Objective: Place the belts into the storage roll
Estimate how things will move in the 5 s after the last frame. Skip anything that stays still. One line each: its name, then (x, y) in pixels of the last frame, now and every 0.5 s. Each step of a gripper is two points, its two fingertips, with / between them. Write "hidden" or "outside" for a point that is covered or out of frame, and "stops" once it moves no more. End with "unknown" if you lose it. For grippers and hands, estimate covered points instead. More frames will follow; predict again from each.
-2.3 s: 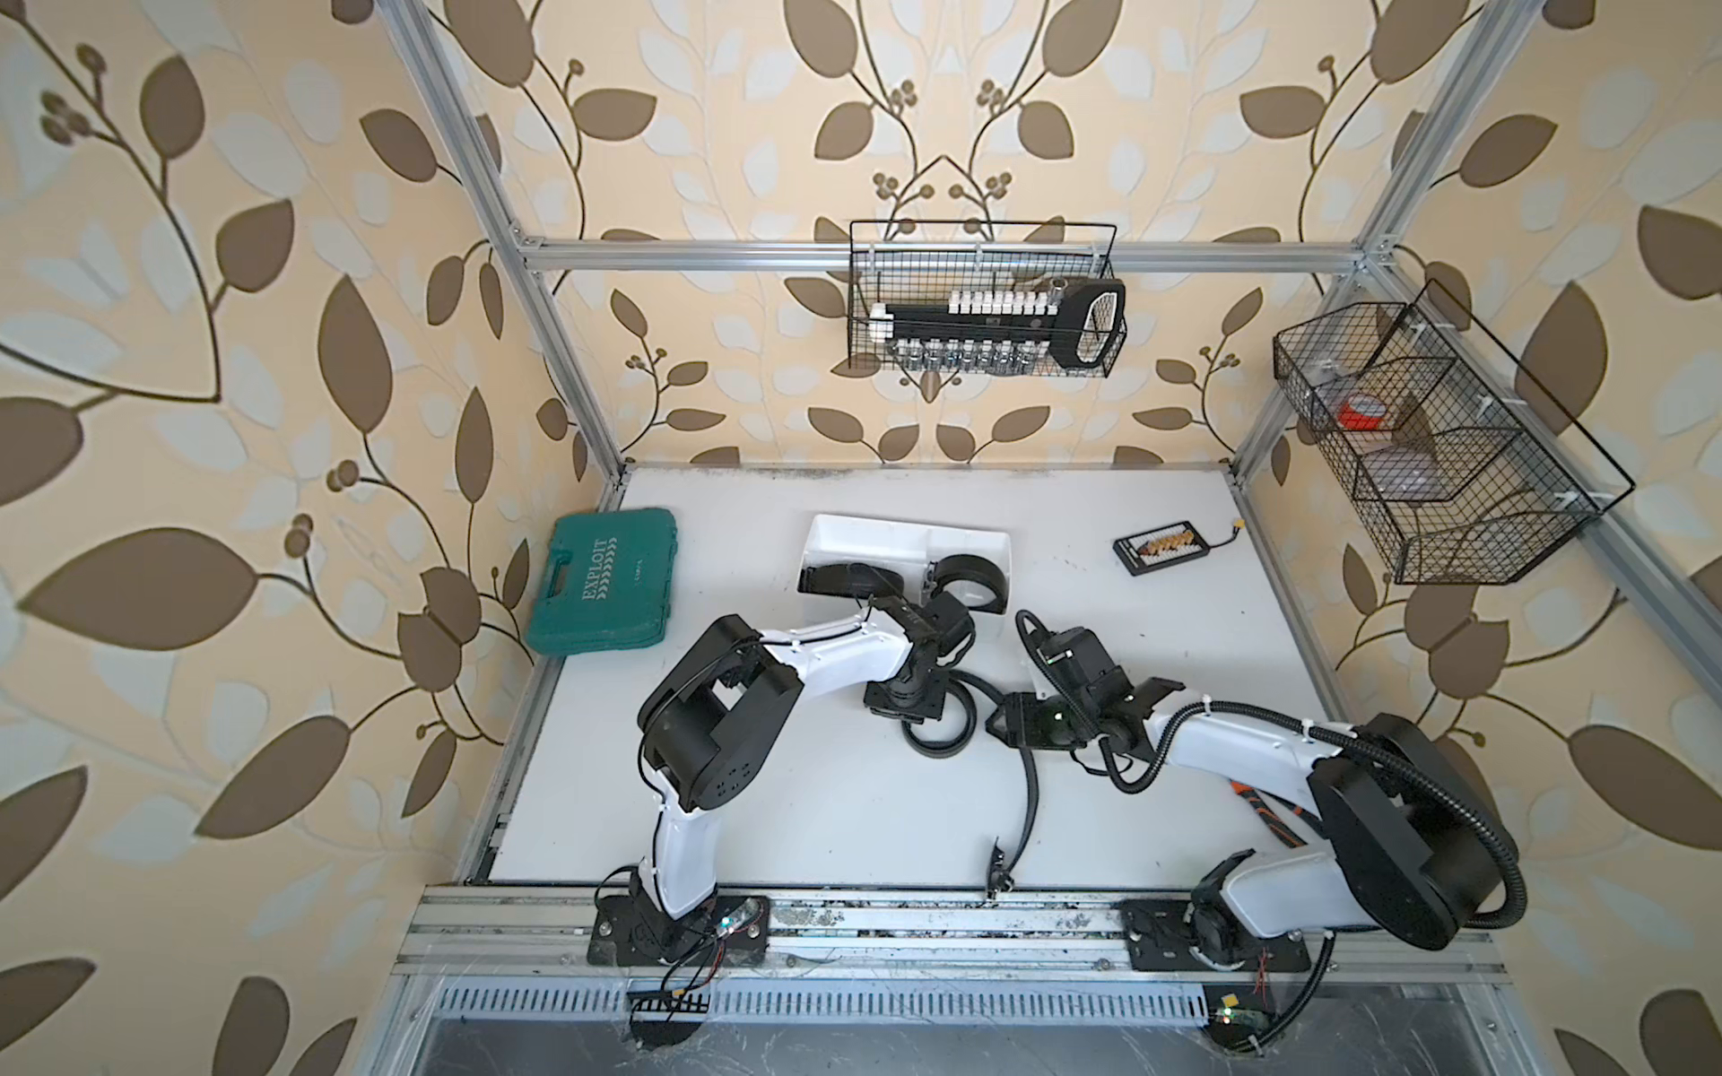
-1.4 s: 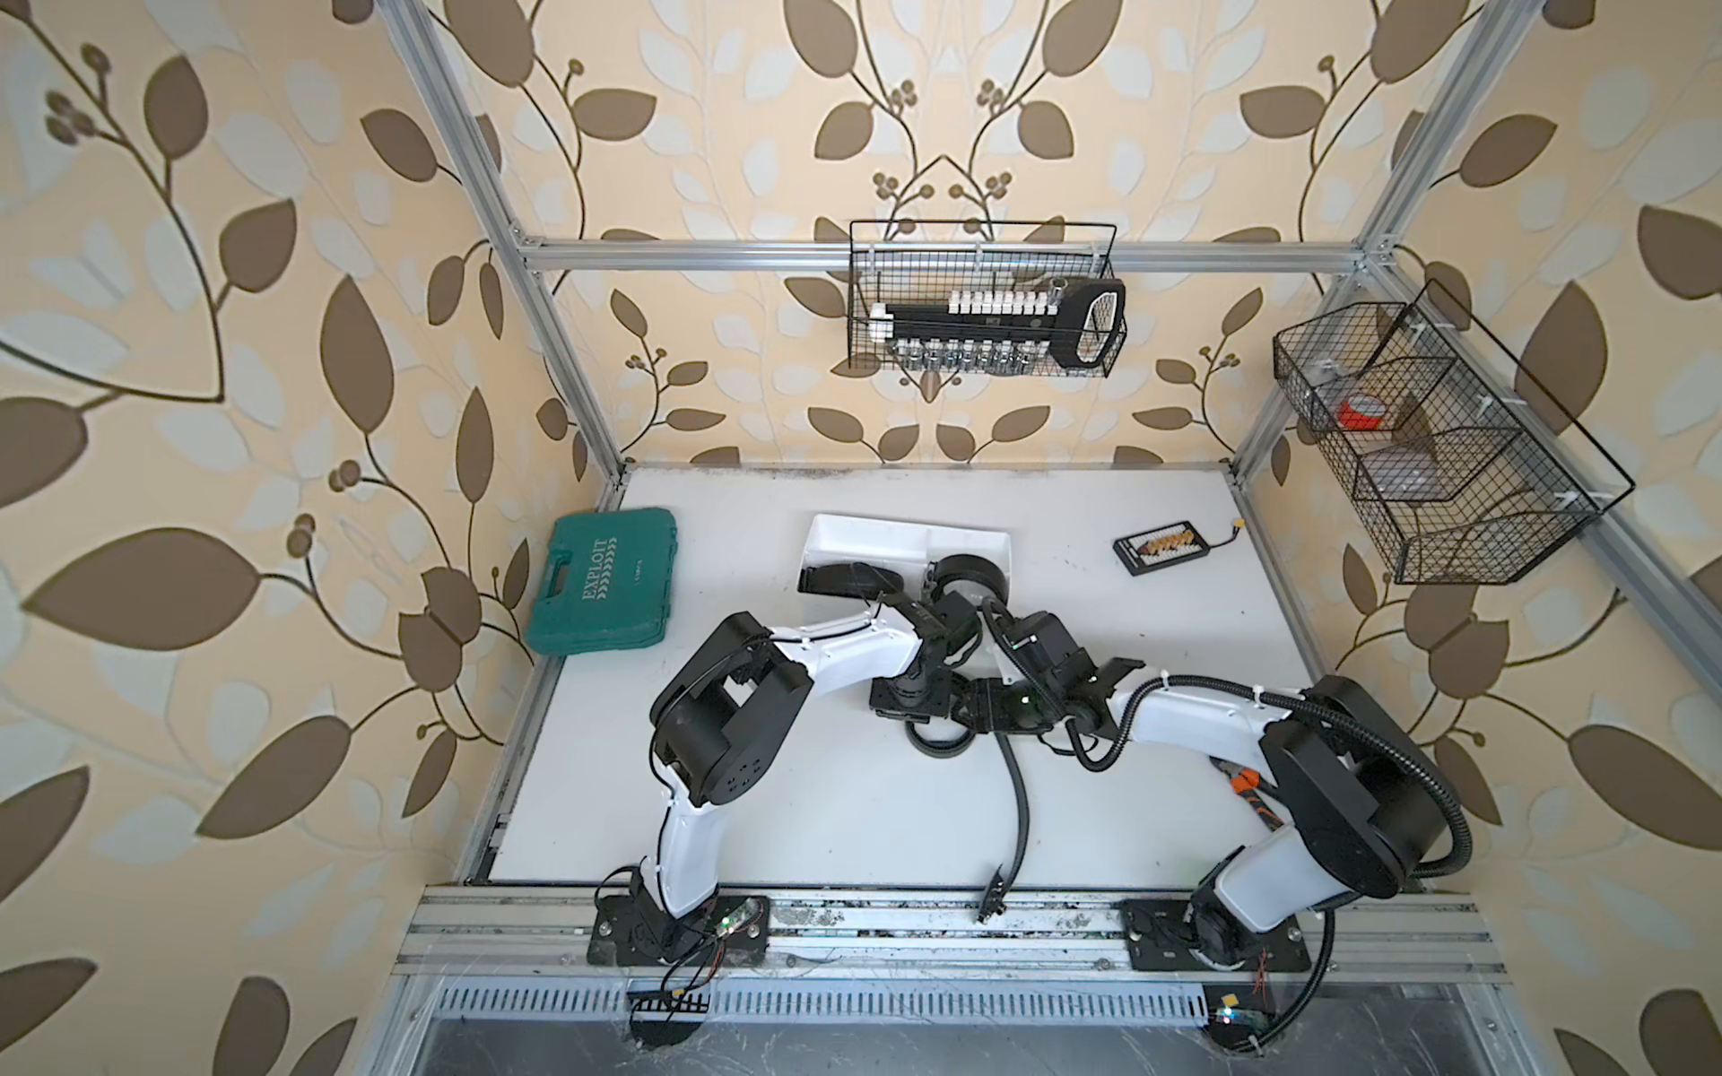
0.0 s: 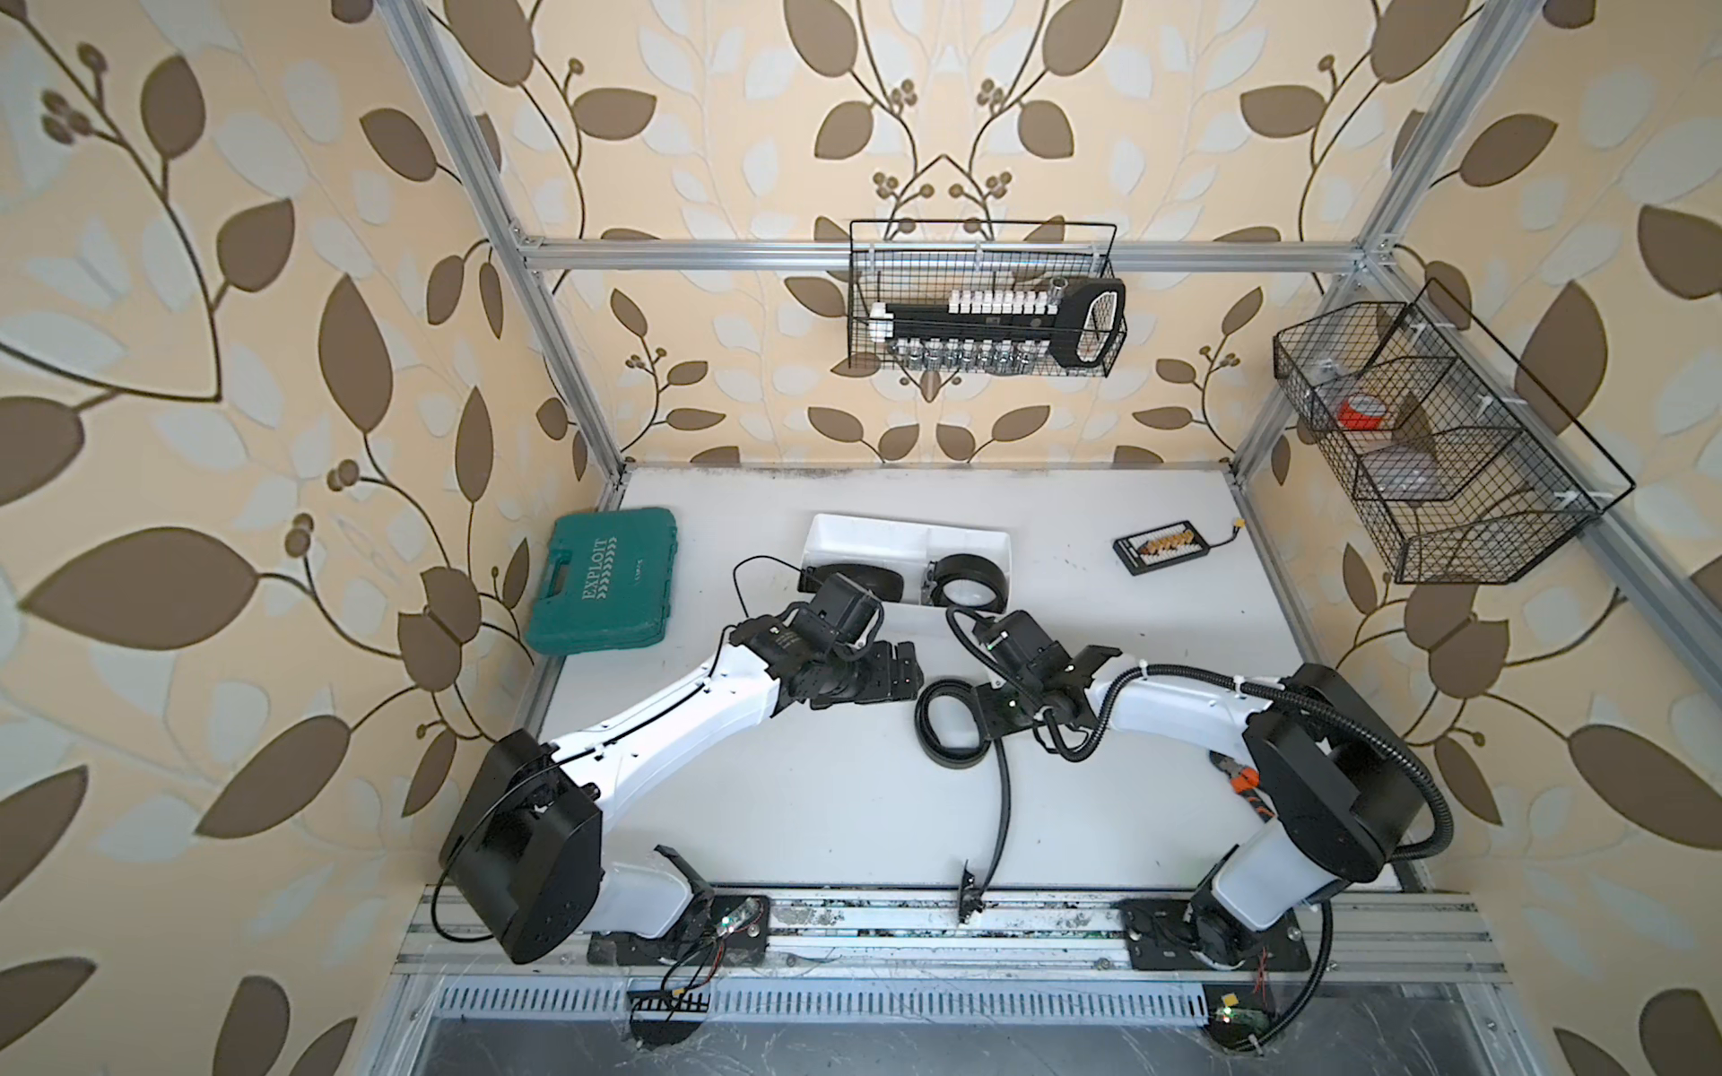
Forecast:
black belt with buckle: (966, 761) (966, 763) (968, 764) (971, 768) (974, 772) (969, 764) (969, 759) (966, 764) (977, 751) (1003, 727) (1014, 716)
robot's left gripper: (857, 688)/(922, 682) (879, 701)/(935, 708) (910, 707)/(943, 711) (923, 721)/(932, 722) (921, 729)/(930, 731) (916, 721)/(925, 720) (916, 721)/(925, 720) (916, 721)/(925, 720) (885, 734)/(950, 723) (923, 809)/(993, 826) (928, 786)/(998, 810)
robot's right gripper: (976, 716)/(984, 714) (966, 711)/(973, 707) (964, 717)/(970, 713) (961, 710)/(982, 702) (968, 710)/(1012, 712) (957, 746)/(998, 753) (973, 712)/(1007, 722) (967, 723)/(986, 726) (991, 709)/(999, 709) (1031, 699)/(1039, 699) (1047, 702)/(1056, 702)

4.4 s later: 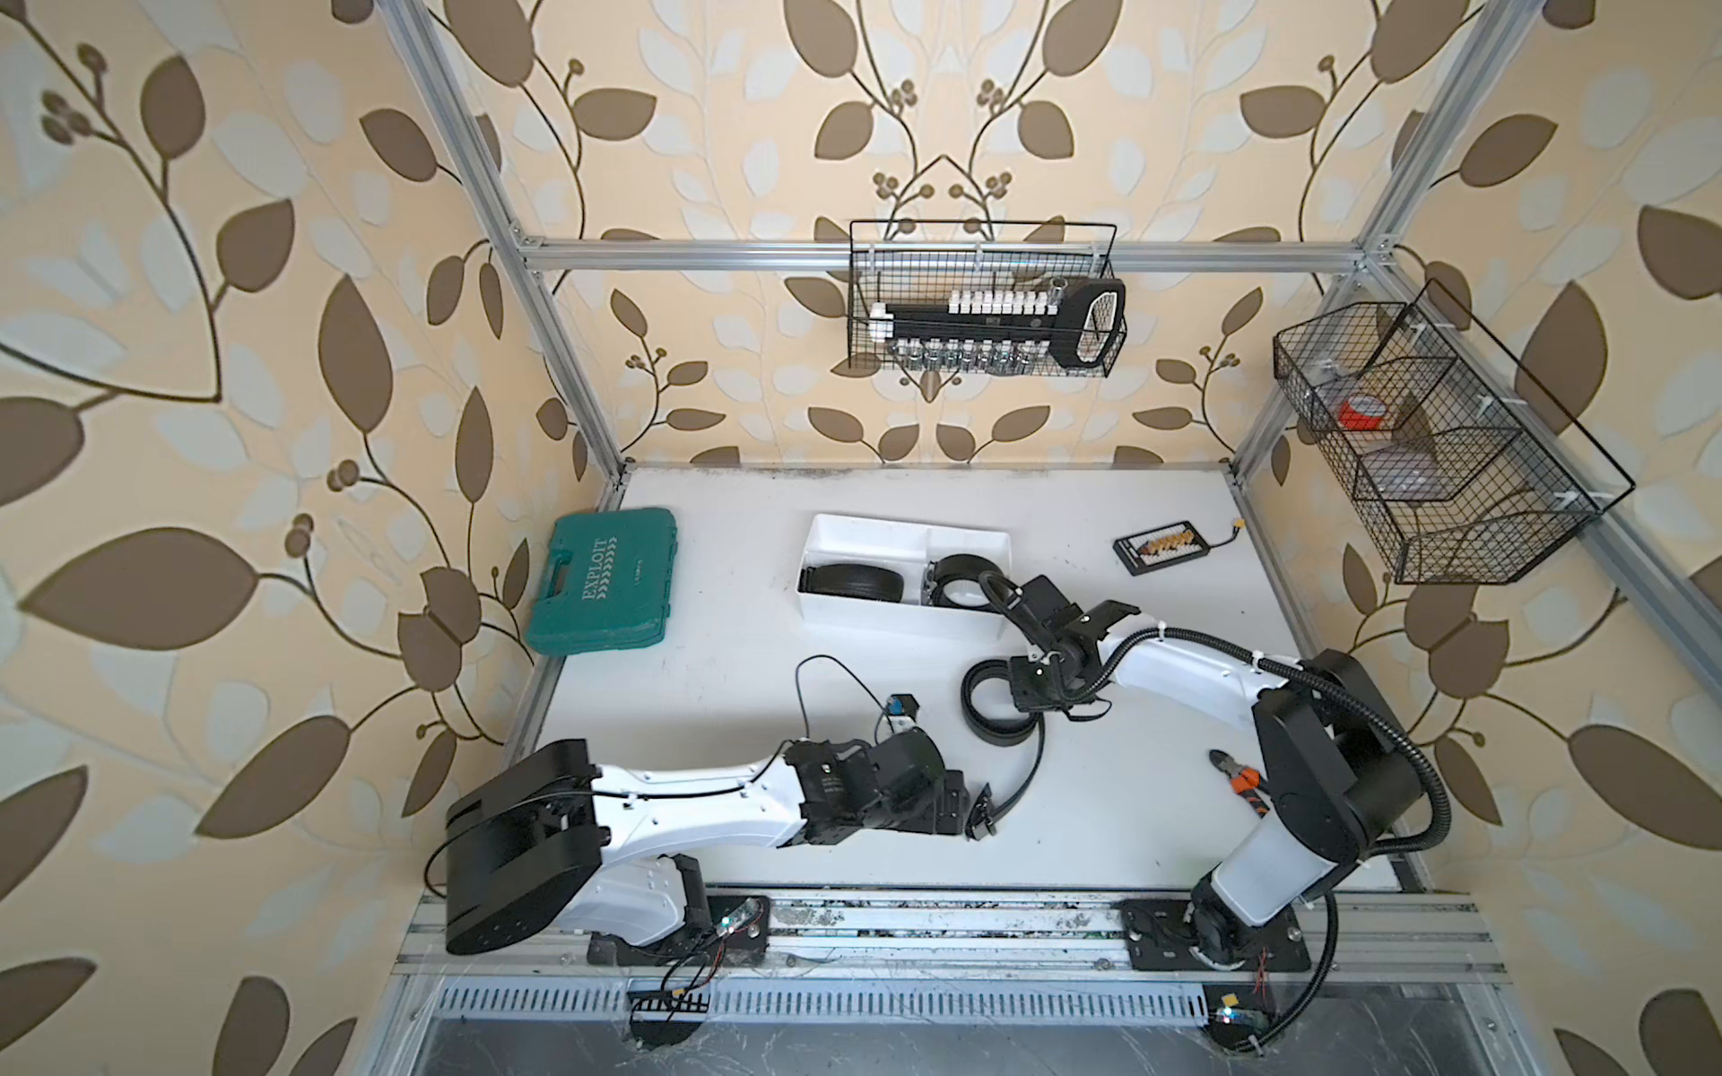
robot's left gripper: (898, 795)/(966, 800) (947, 793)/(1019, 819) (886, 733)/(954, 746) (885, 738)/(953, 744) (887, 744)/(955, 747) (907, 715)/(976, 733) (948, 725)/(999, 756) (951, 728)/(997, 759) (941, 714)/(982, 733) (942, 715)/(960, 722) (948, 680)/(957, 681)
robot's right gripper: (1027, 699)/(1036, 699) (1042, 701)/(1050, 701) (1051, 706)/(1059, 706) (1054, 718)/(1062, 718) (1053, 721)/(1061, 721) (1054, 720)/(1062, 720) (1054, 720)/(1062, 720) (1054, 720)/(1062, 721) (1054, 721)/(1062, 721) (1054, 721)/(1062, 721) (1035, 728)/(1043, 727)

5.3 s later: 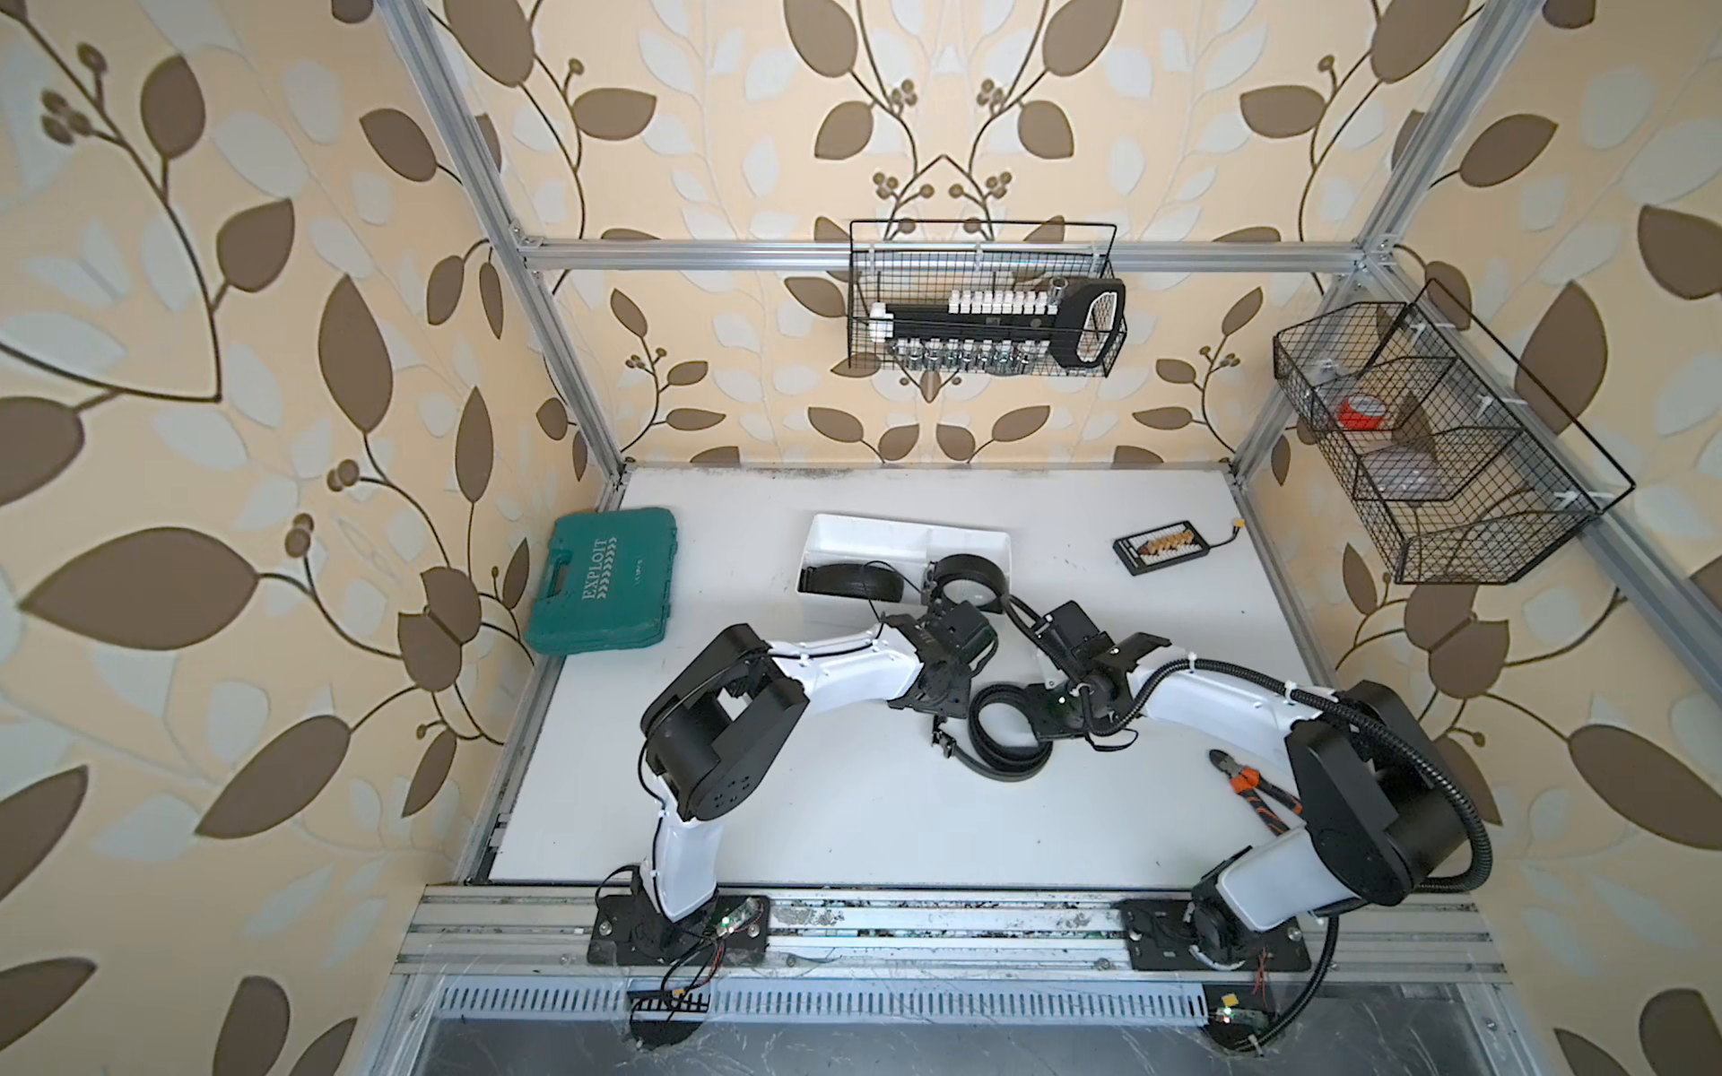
black belt with buckle: (1004, 732) (1001, 734) (1002, 734) (1004, 734) (1008, 734) (1012, 734) (1018, 734) (1014, 744) (973, 783) (946, 764) (939, 746)
robot's left gripper: (914, 692)/(955, 698) (859, 711)/(928, 705) (912, 779)/(975, 757) (941, 774)/(1000, 750) (957, 749)/(1013, 724) (960, 742)/(1009, 728) (971, 740)/(999, 734) (969, 743)/(991, 739) (915, 776)/(938, 779) (894, 761)/(916, 764) (886, 735)/(908, 737)
robot's right gripper: (1034, 728)/(1042, 727) (1033, 728)/(1041, 727) (1034, 728)/(1041, 727) (1034, 728)/(1042, 727) (1035, 728)/(1043, 727) (1039, 728)/(1047, 727) (1047, 728)/(1056, 727) (1043, 728)/(1051, 727) (997, 687)/(1045, 683) (992, 737)/(1044, 696) (950, 837)/(970, 753)

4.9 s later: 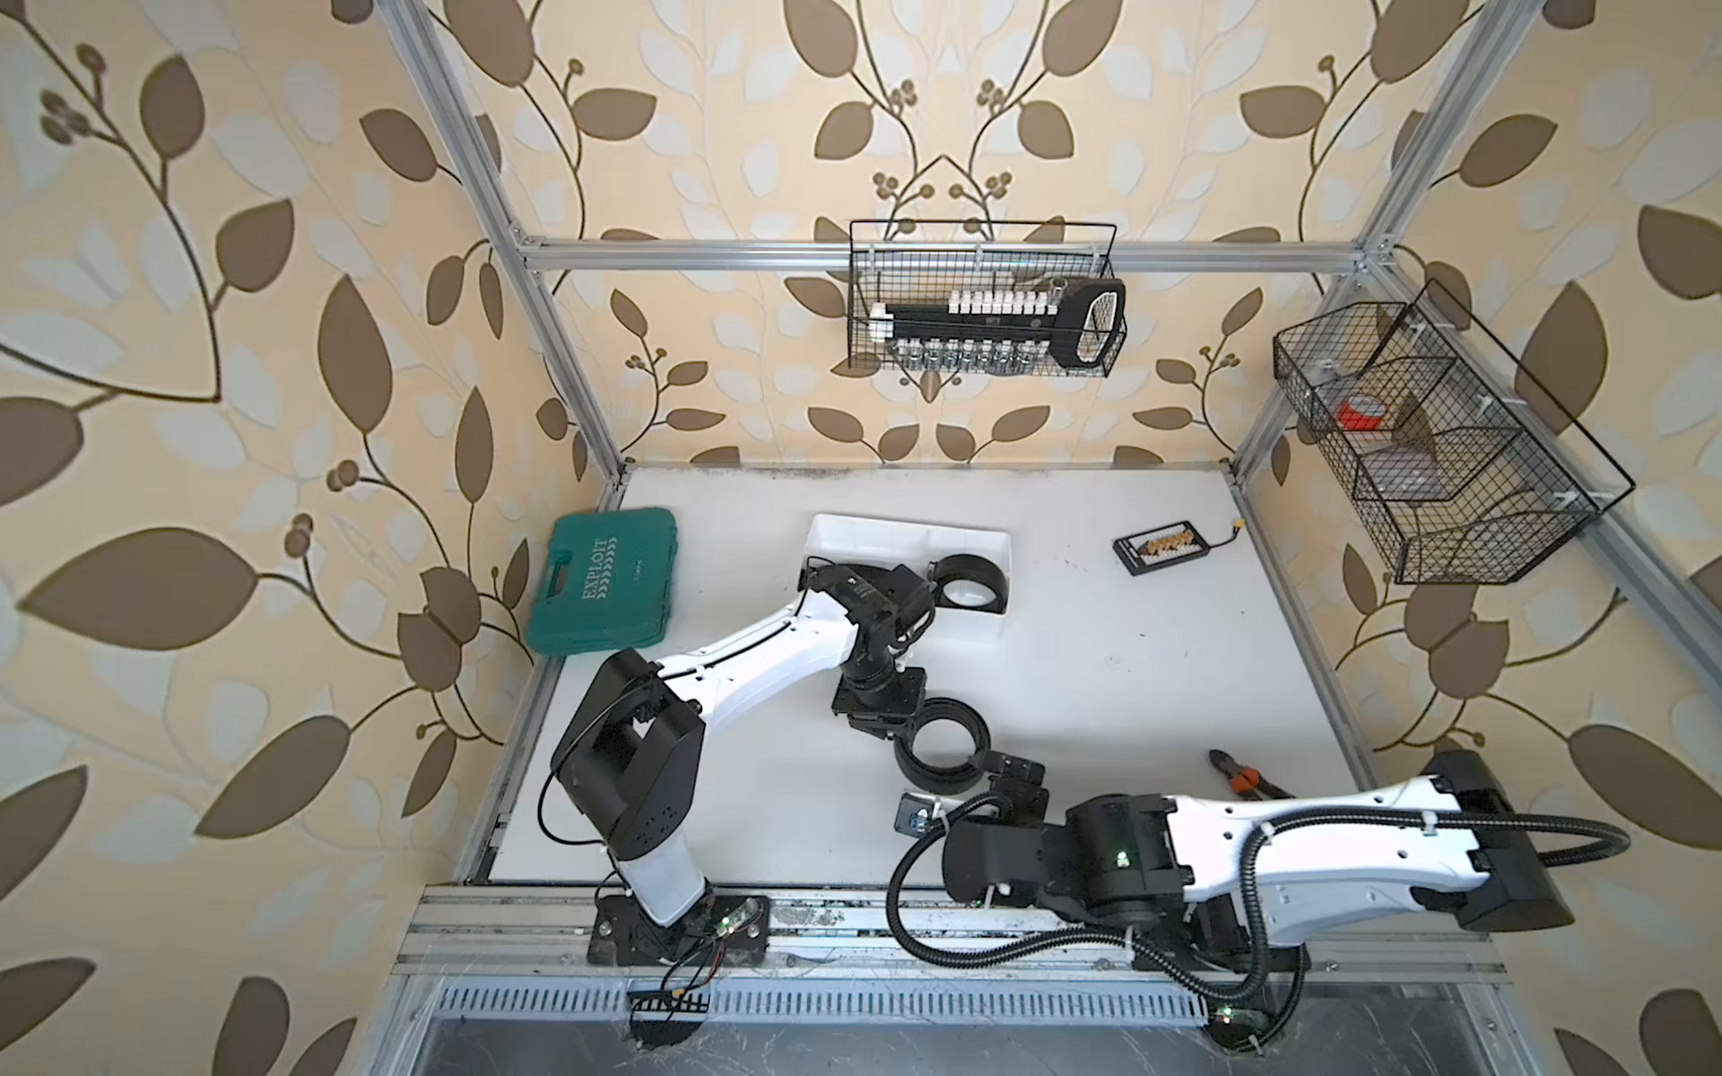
black belt with buckle: (939, 745) (940, 748) (942, 748) (949, 745) (970, 705) (995, 584) (1006, 513) (1000, 502) (993, 522) (979, 538) (969, 549)
robot's left gripper: (889, 735)/(911, 737) (889, 741)/(911, 742) (892, 743)/(914, 744) (893, 722)/(949, 716) (824, 615)/(873, 586) (815, 667)/(867, 637) (826, 672)/(877, 642) (844, 637)/(893, 608) (829, 639)/(880, 613) (812, 641)/(862, 613) (810, 639)/(858, 610)
robot's right gripper: (953, 849)/(974, 761) (945, 794)/(952, 728) (943, 785)/(942, 759) (945, 781)/(946, 755) (966, 718)/(975, 692) (995, 547)/(1011, 528) (1005, 520)/(1020, 506) (1002, 495)/(1015, 481) (994, 515)/(1002, 500) (984, 529)/(990, 514) (970, 543)/(974, 527)

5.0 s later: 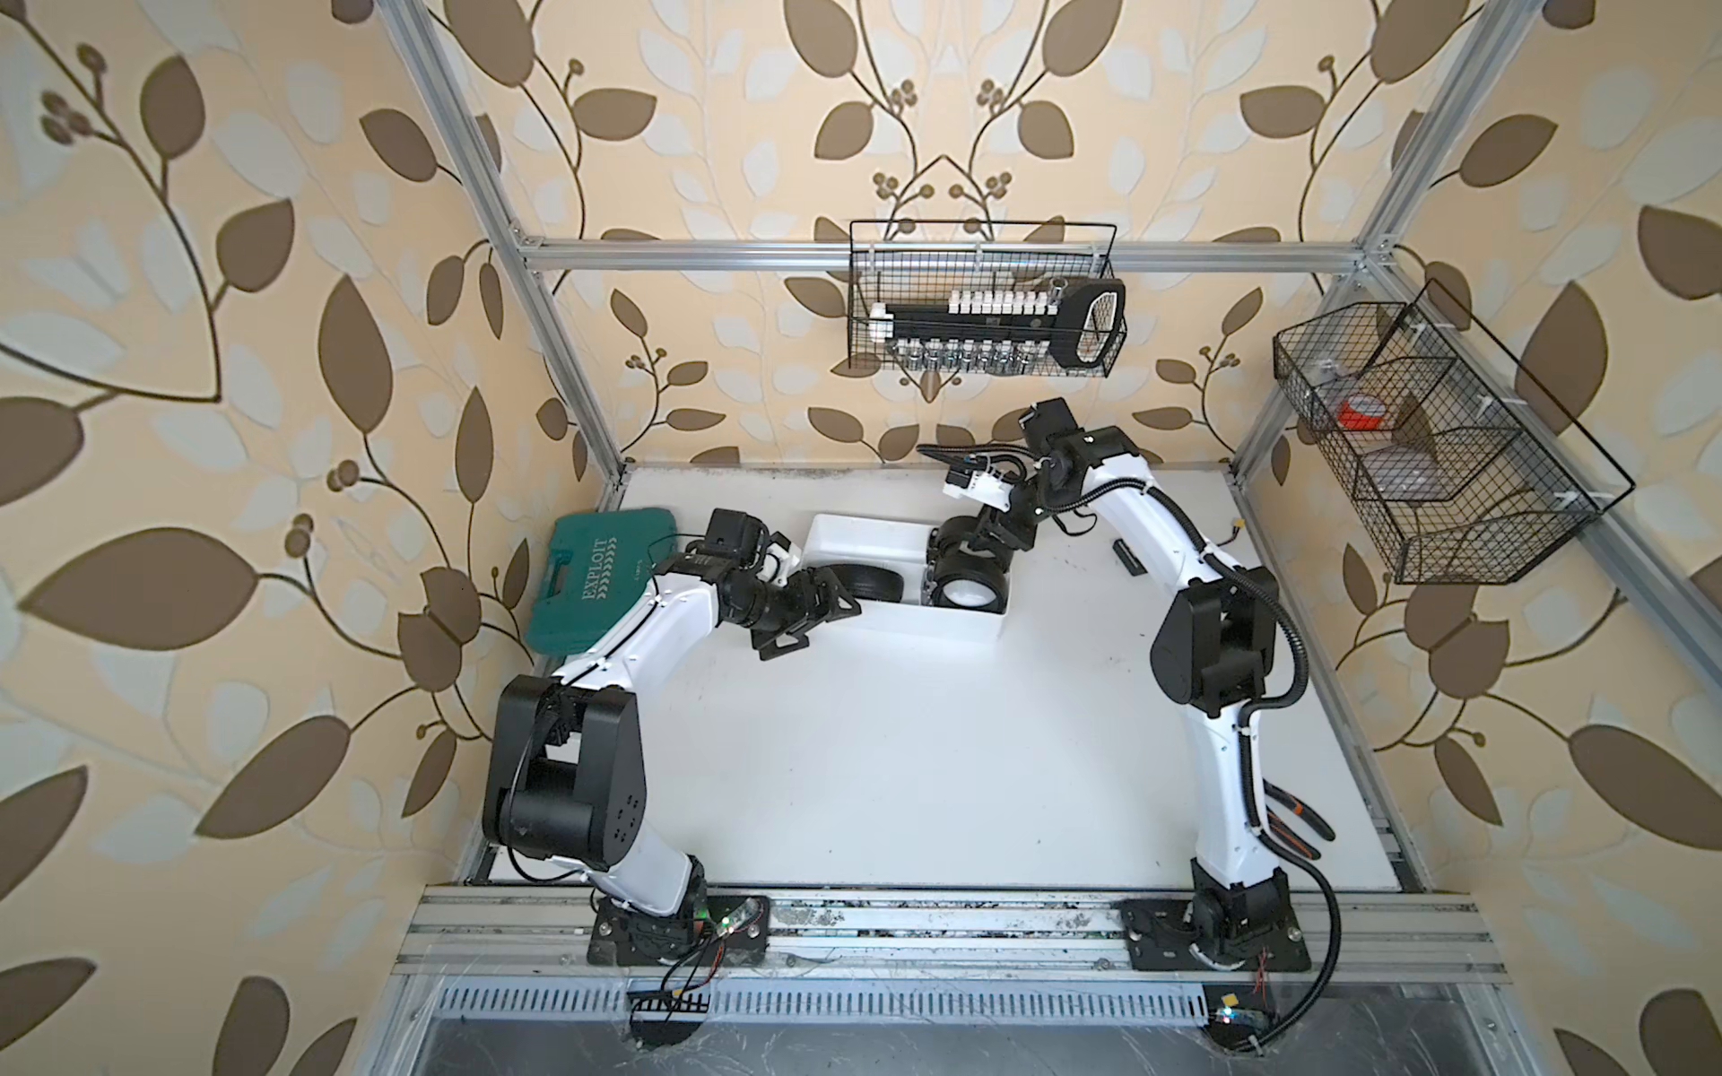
robot's left gripper: (810, 639)/(858, 610) (809, 643)/(856, 612) (811, 640)/(857, 609) (811, 643)/(857, 611) (813, 644)/(858, 611) (794, 637)/(844, 607) (668, 641)/(737, 621) (677, 657)/(745, 650) (700, 637)/(765, 636) stops
robot's right gripper: (970, 543)/(974, 527) (966, 549)/(970, 534) (968, 553)/(971, 538) (972, 547)/(979, 524) (970, 553)/(987, 509) (999, 533)/(1030, 485) (1079, 587)/(1145, 575) (1149, 622)/(1218, 632) (1142, 621)/(1210, 633) (1116, 605)/(1183, 608) (1116, 606)/(1182, 609)

